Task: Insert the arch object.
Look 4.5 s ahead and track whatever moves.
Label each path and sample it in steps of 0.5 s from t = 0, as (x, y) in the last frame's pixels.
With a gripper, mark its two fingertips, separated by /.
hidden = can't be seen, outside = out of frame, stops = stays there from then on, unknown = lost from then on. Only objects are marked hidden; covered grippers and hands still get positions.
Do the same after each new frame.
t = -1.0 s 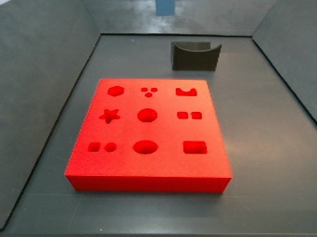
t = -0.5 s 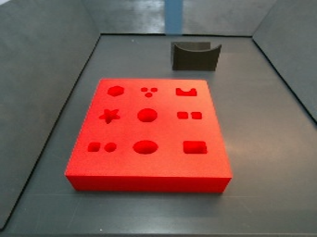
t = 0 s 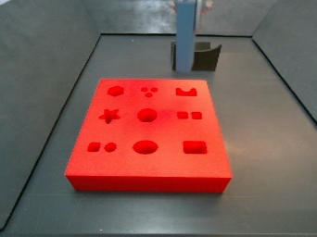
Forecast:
blue arch peg: (185, 37) (194, 54) (198, 58) (199, 58) (200, 59) (195, 63) (189, 65) (189, 66) (189, 69) (187, 72)
robot gripper: (178, 26)/(198, 28) (187, 46)/(205, 50) (193, 50)/(207, 56) (196, 50)/(205, 57) (198, 52)/(203, 60) (195, 57)/(197, 65) (190, 58)/(191, 67) (190, 60)/(190, 68) (190, 62)/(190, 71) (188, 65)/(188, 73)

